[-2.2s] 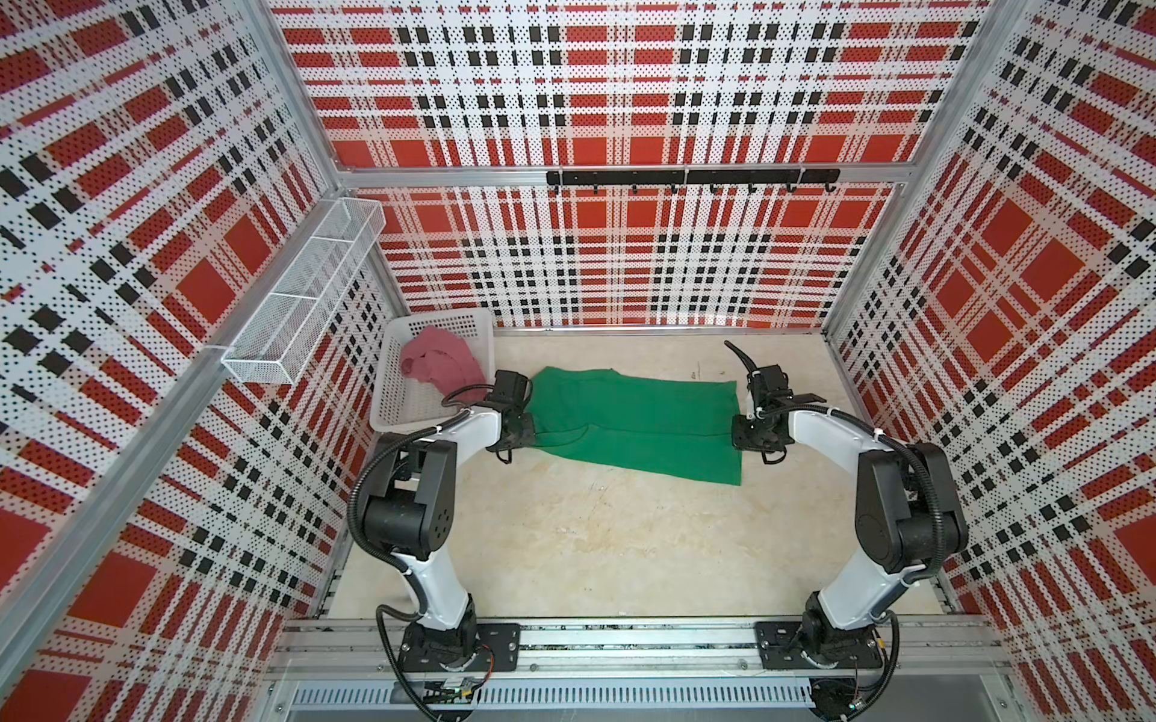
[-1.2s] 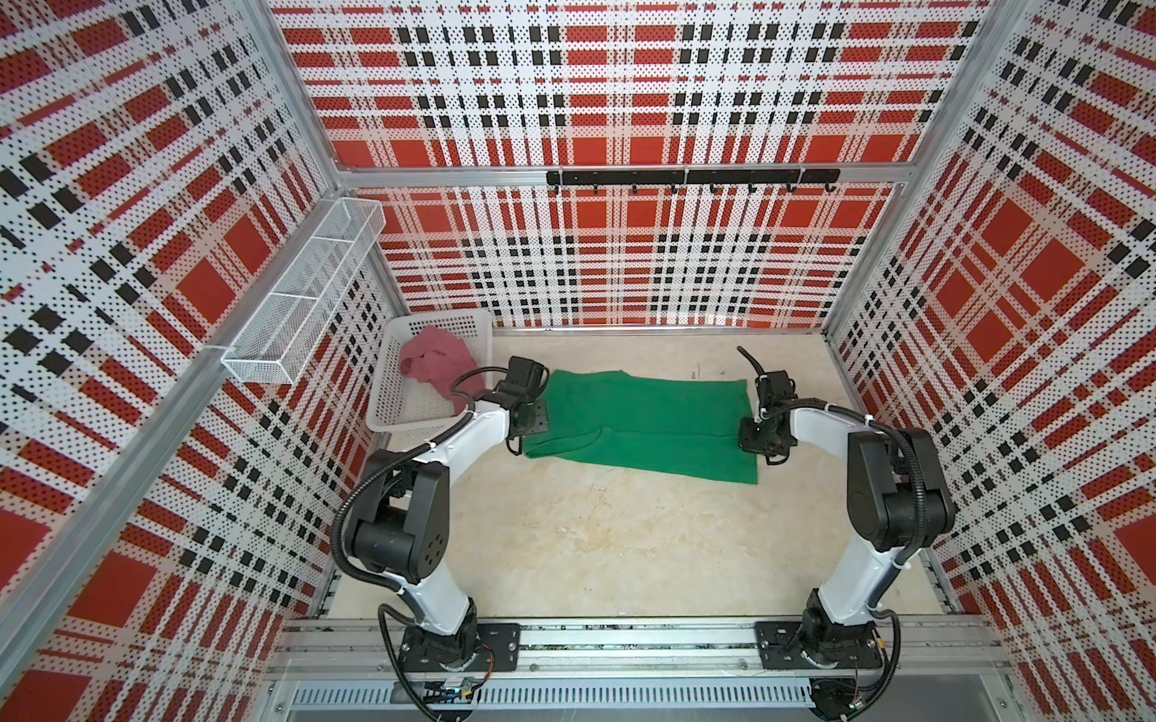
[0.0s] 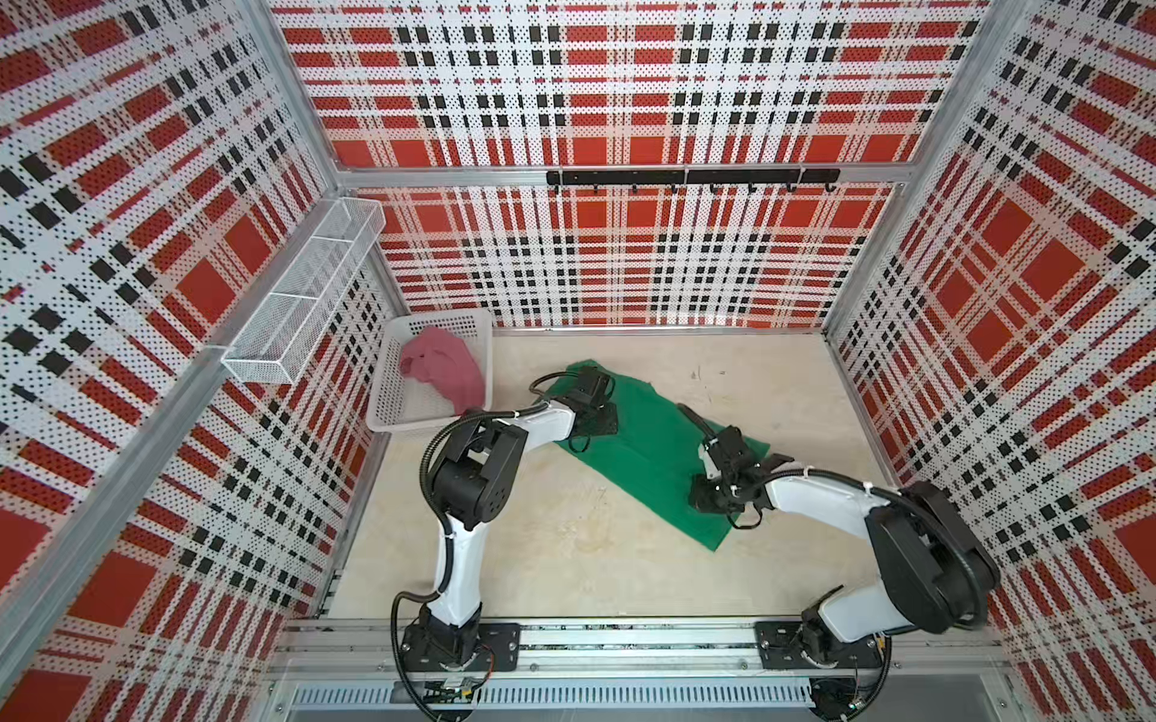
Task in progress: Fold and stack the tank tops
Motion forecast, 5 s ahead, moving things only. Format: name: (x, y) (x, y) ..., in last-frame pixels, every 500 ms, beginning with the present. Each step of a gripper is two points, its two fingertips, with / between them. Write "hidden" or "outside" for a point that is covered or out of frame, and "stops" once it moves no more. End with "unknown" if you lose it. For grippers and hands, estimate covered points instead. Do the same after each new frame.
green tank top: (659, 451) (659, 464) (652, 463) (652, 473) (654, 486) (649, 486) stops
robot's left gripper: (599, 423)/(616, 422) (627, 350)/(646, 351) (605, 389)/(621, 389) (572, 437)/(588, 434) (544, 462)/(564, 455) (535, 464)/(554, 456) (528, 509)/(547, 498) (540, 466)/(558, 459) (528, 451)/(546, 445) (584, 387)/(604, 388) (597, 422)/(615, 423)
robot's right gripper: (689, 504)/(700, 505) (731, 460)/(748, 465) (705, 491)/(720, 495) (714, 466)/(729, 470) (720, 434)/(735, 437) (698, 496)/(711, 498) (718, 485)/(733, 487) (716, 486)/(731, 488) (721, 496)/(736, 499) (742, 429)/(763, 432) (741, 423)/(760, 427)

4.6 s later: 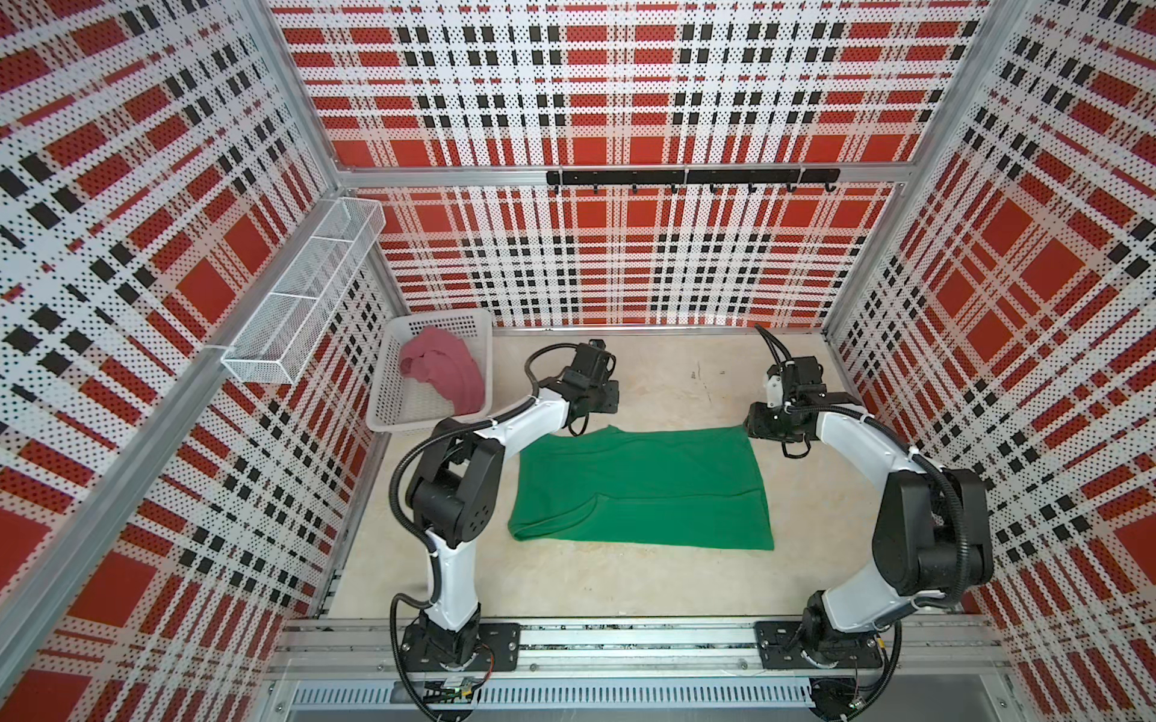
robot's left gripper: (597, 395)/(616, 396) (597, 426)/(615, 426) (598, 430)/(613, 430) (605, 426)/(617, 426) (612, 425)/(614, 425) (609, 422)/(610, 422) (606, 413)/(607, 413) (600, 438)/(601, 439) (590, 468)/(591, 468) (586, 490)/(590, 489) (544, 444)/(565, 437)
robot's right gripper: (744, 426)/(764, 429) (742, 422)/(761, 426) (746, 412)/(765, 415) (736, 422)/(753, 425) (736, 427)/(748, 429) (739, 416)/(740, 416) (742, 417)/(743, 417) (739, 438)/(741, 437) (751, 449)/(753, 448) (756, 453)/(768, 450) (729, 439)/(743, 439)

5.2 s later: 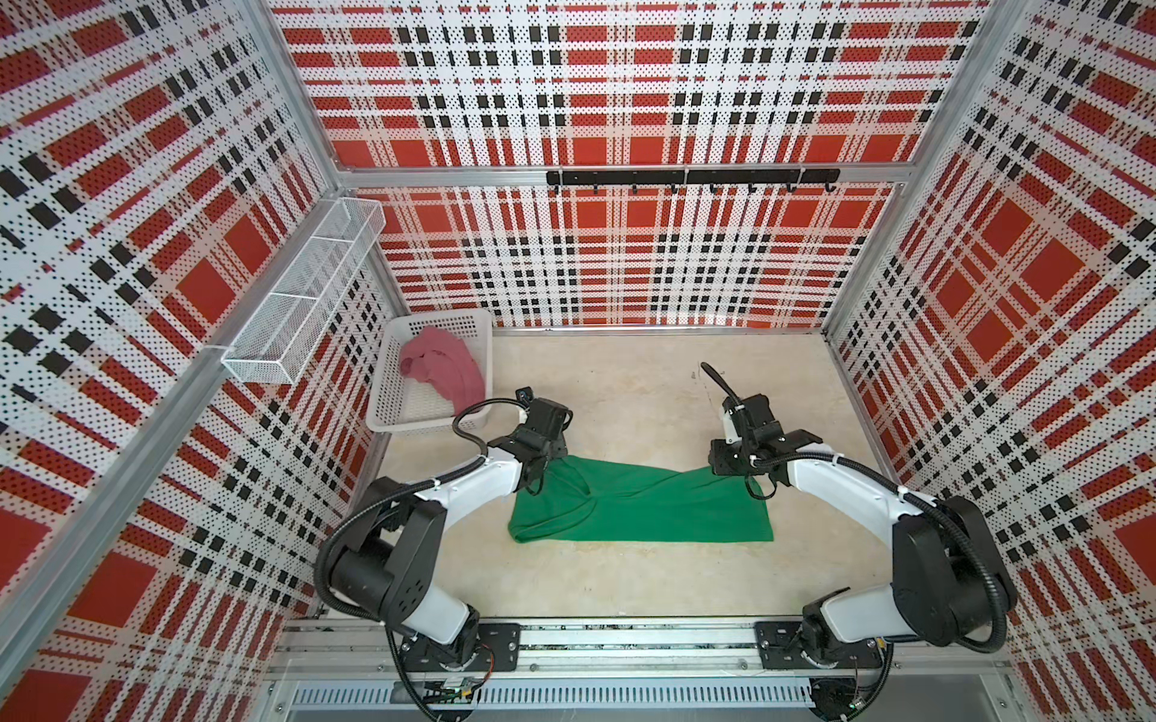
robot's left gripper: (532, 441)/(555, 435) (538, 438)/(548, 436) (526, 452)/(542, 448) (518, 463)/(519, 463) (510, 468)/(511, 468) (510, 442)/(515, 441) (582, 476)/(596, 475) (598, 487)/(606, 487) (597, 491)/(598, 491) (580, 491)/(581, 491) (567, 474)/(580, 473)
robot's right gripper: (710, 459)/(723, 459) (714, 452)/(727, 452) (714, 450)/(728, 451) (714, 453)/(728, 454) (720, 475)/(728, 476) (753, 509)/(762, 512) (744, 478)/(761, 483) (740, 483)/(748, 485) (751, 503)/(753, 504) (755, 509)/(756, 509) (730, 473)/(746, 473)

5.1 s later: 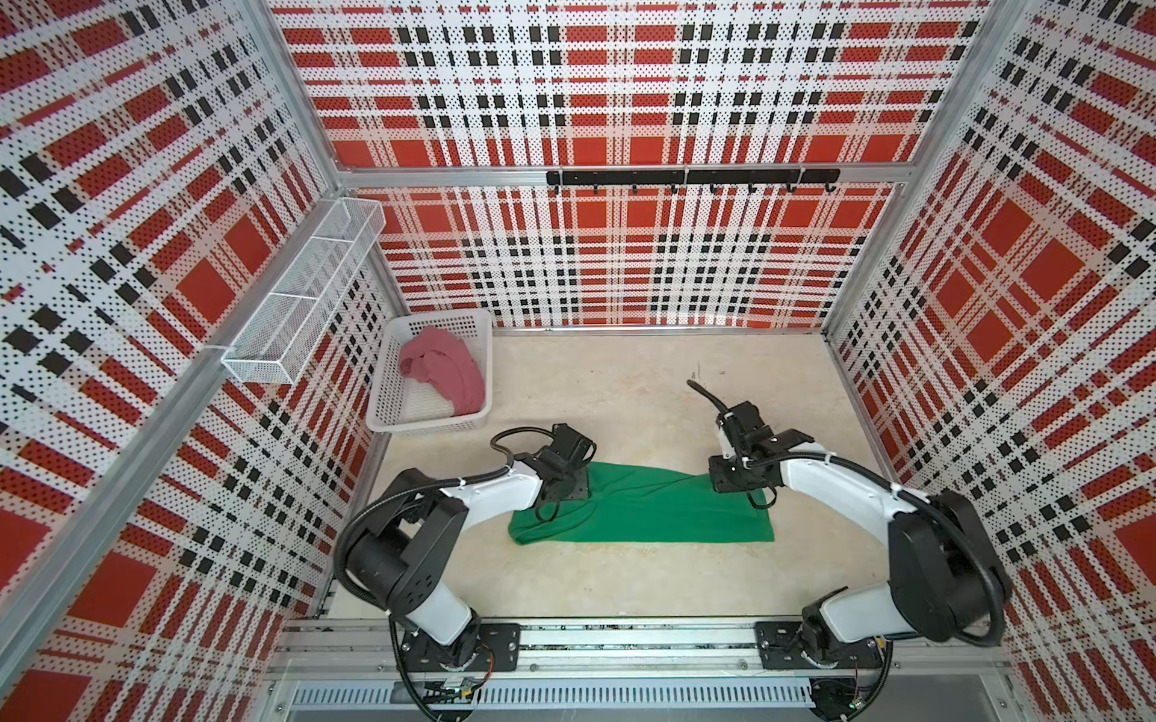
green tank top: (641, 504) (638, 491) (634, 478) (631, 465) (628, 461) (627, 460) (627, 460) (627, 465) (627, 470) (624, 459) (620, 441)
robot's left gripper: (566, 485)/(578, 484) (586, 445)/(597, 444) (623, 388)/(637, 388) (612, 378)/(641, 384) (577, 474)/(602, 473) (592, 553)/(616, 545) (608, 558)/(624, 550) (622, 565)/(626, 564) (603, 572)/(605, 571) (601, 543)/(603, 542) (587, 496)/(589, 496)
robot's right gripper: (716, 480)/(726, 479) (713, 495)/(715, 495) (658, 536)/(662, 536) (677, 498)/(687, 500) (677, 526)/(691, 528) (678, 534)/(694, 535) (674, 533)/(691, 534) (681, 542)/(684, 543) (689, 547)/(691, 547) (682, 539)/(684, 539) (673, 482)/(675, 481)

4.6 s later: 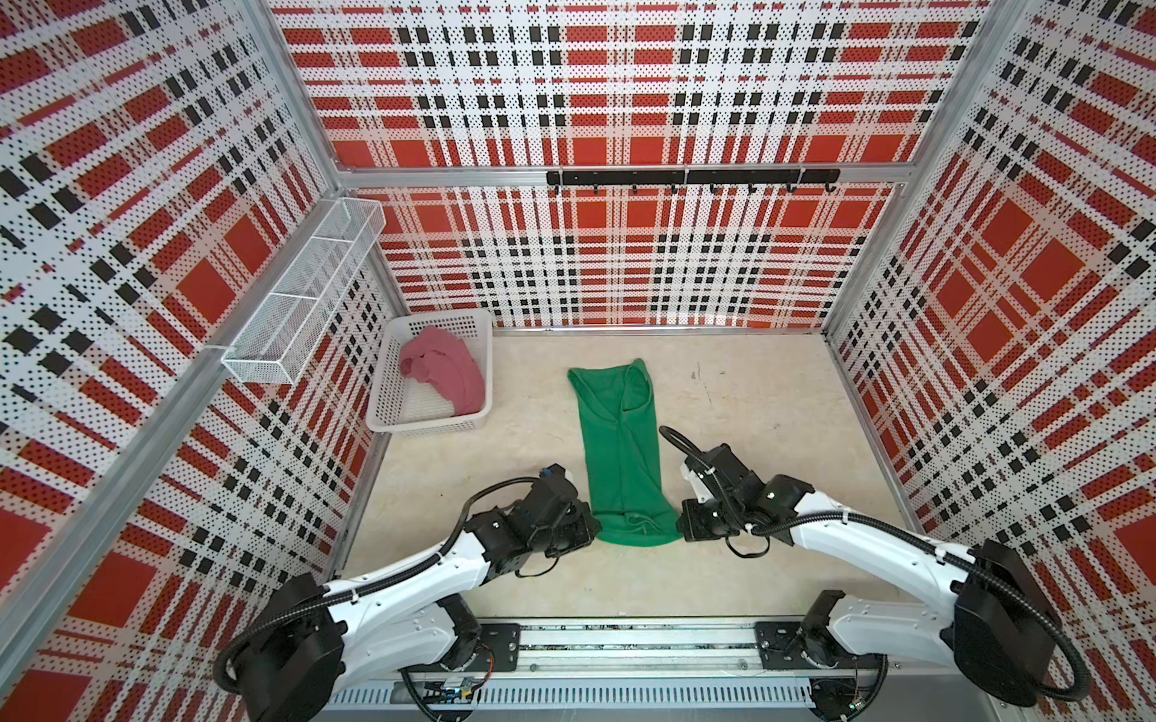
green tank top: (623, 453) (620, 437) (618, 426) (616, 415) (616, 413) (616, 413) (625, 441) (630, 482) stops
robot's left gripper: (597, 527)/(598, 527) (587, 486)/(589, 485) (584, 447)/(586, 446) (577, 418)/(593, 414) (574, 419)/(593, 415) (605, 463)/(620, 460) (602, 495)/(616, 494) (585, 518)/(599, 515) (590, 505)/(603, 503) (589, 439)/(604, 436) (586, 481)/(605, 479)
robot's right gripper: (679, 526)/(681, 526) (669, 469)/(671, 469) (661, 429)/(663, 429) (648, 407)/(662, 403) (662, 407)/(681, 403) (646, 447)/(657, 446) (654, 488)/(660, 489) (684, 516)/(698, 516) (680, 516)/(690, 516) (671, 451)/(682, 451) (670, 497)/(686, 496)

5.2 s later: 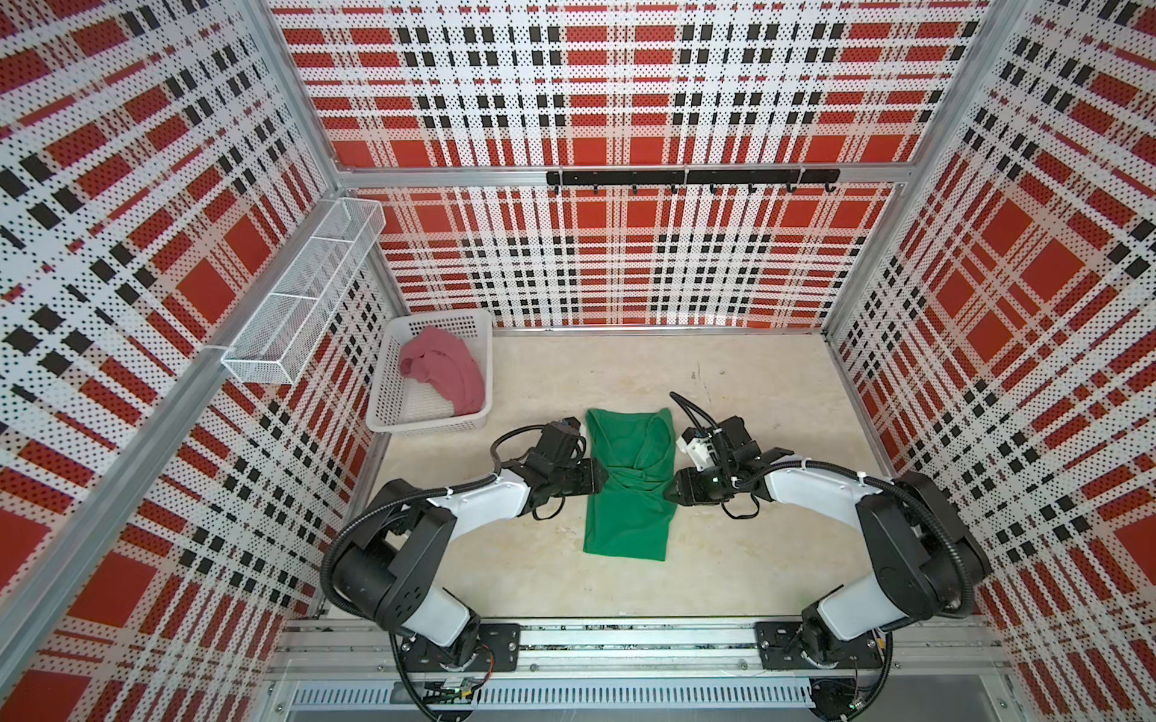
robot's left gripper: (589, 478)/(608, 476) (602, 474)/(603, 474) (590, 462)/(591, 461) (583, 453)/(596, 449) (603, 477)/(617, 473) (604, 484)/(619, 480) (578, 500)/(601, 493) (573, 540)/(593, 531) (582, 544)/(600, 535) (576, 544)/(599, 537) (582, 543)/(585, 542)
robot's right gripper: (664, 496)/(679, 496) (666, 492)/(667, 492) (664, 482)/(665, 482) (669, 469)/(683, 470) (651, 509)/(657, 510) (673, 512)/(683, 513) (668, 535)/(686, 539) (647, 549)/(664, 556) (645, 548)/(660, 555) (646, 549)/(659, 555) (654, 554)/(656, 555)

